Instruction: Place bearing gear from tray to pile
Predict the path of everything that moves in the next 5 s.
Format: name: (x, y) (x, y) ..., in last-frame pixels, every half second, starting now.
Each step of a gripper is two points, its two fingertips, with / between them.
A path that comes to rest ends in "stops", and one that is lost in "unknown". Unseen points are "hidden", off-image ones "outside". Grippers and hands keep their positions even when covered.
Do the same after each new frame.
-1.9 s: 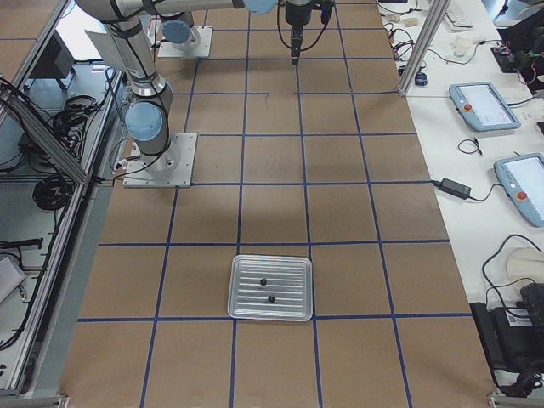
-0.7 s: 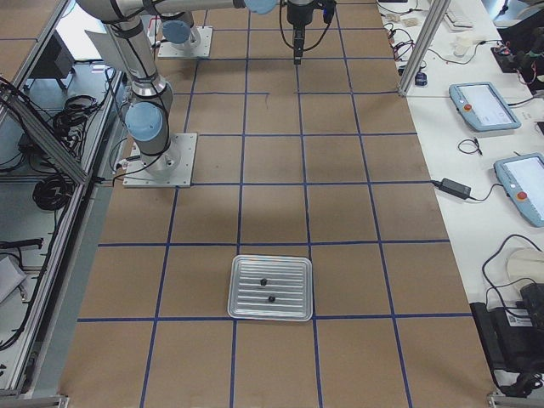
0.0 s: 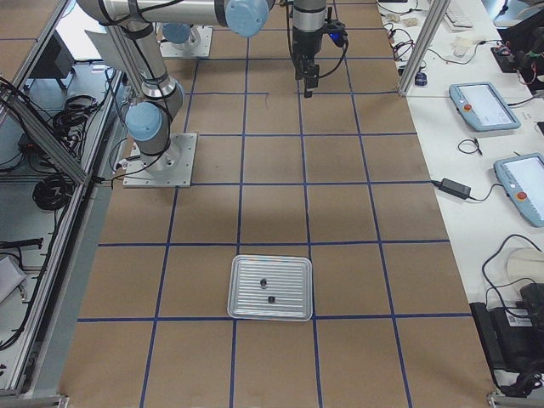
robot's right gripper: (297, 92)/(307, 109) (287, 167)/(302, 189) (272, 221)/(288, 240) (259, 257)/(273, 274) (259, 268)/(273, 285) (257, 272)/(270, 288) (259, 278)/(267, 288) (261, 281)/(265, 286) (265, 256)/(269, 262) (270, 179)/(273, 185) (288, 105)/(291, 110)

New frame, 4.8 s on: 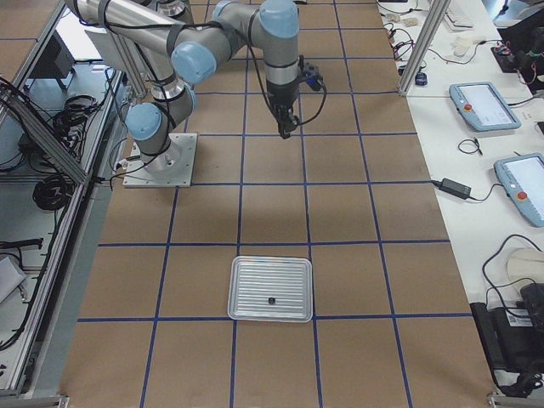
robot's left gripper: outside outside outside outside outside outside (290, 25)/(289, 36) (291, 58)/(288, 70) (291, 73)/(288, 84) (289, 81)/(286, 88) (291, 79)/(290, 82)
robot's right gripper: (283, 132)/(286, 137) (290, 75)/(293, 79) (293, 55)/(294, 59) (297, 55)/(299, 60) (303, 44)/(307, 58) (308, 50)/(312, 66) (303, 74)/(310, 89) (297, 104)/(307, 121) (282, 144)/(295, 165) (276, 201)/(292, 224) (270, 253)/(287, 276)

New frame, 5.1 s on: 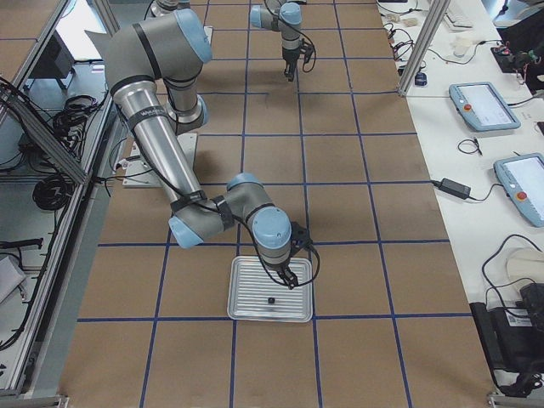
small black bearing gear: (291, 79) (298, 46) hidden hidden hidden hidden hidden hidden hidden hidden hidden
robot's left gripper: (292, 78)/(291, 80) (300, 47)/(300, 49) (290, 13)/(290, 14) (279, 12)/(279, 13) (281, 8)/(280, 14) (286, 3)/(286, 13) (291, 4)/(292, 15) (293, 6)/(295, 15) (291, 15)/(295, 21) (288, 22)/(292, 27) (285, 23)/(290, 29)
robot's right gripper: (270, 259)/(288, 282) (270, 282)/(288, 304) (262, 288)/(280, 309) (264, 293)/(276, 307) (269, 297)/(274, 302) (274, 283)/(279, 288) (276, 195)/(280, 202) (274, 108)/(277, 113) (277, 64)/(278, 68) (287, 51)/(287, 55) (288, 59)/(287, 64)

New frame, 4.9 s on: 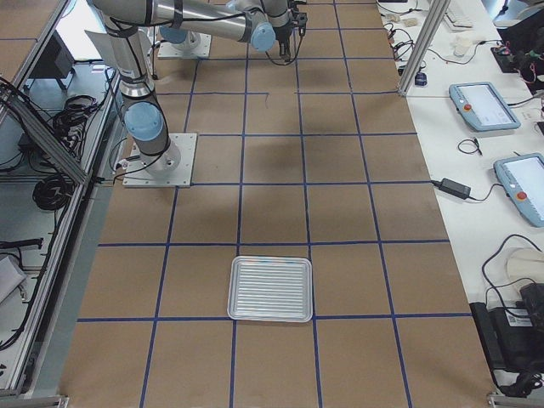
small black bearing gear: hidden hidden (286, 103) (286, 103) (286, 103) (287, 103) (288, 104) (288, 103) (287, 102) (295, 82) hidden
robot's left gripper: (286, 22)/(290, 29) (283, 26)/(287, 33) (284, 35)/(288, 42) (283, 62)/(286, 73) (286, 82)/(289, 93) (288, 91)/(290, 104) (288, 94)/(290, 106) (287, 98)/(288, 106) (288, 100)/(288, 104) (297, 70)/(298, 73) (303, 23)/(303, 26)
robot's right gripper: (288, 59)/(288, 63) (288, 58)/(287, 68) (296, 44)/(294, 62) (299, 37)/(296, 53) (299, 41)/(296, 55) (306, 43)/(307, 59) (305, 44)/(307, 60) (303, 43)/(304, 60) (299, 43)/(299, 60) stops

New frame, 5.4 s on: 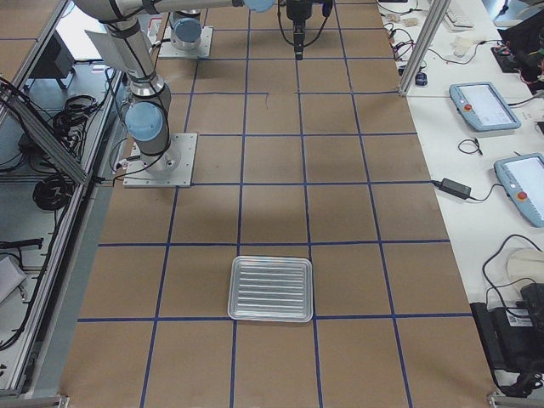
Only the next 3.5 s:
robot's left gripper: (296, 10)/(295, 13) (286, 16)/(286, 18) (284, 15)/(283, 18) (282, 13)/(282, 16) (282, 12)/(282, 17) (289, 2)/(287, 11) outside outside

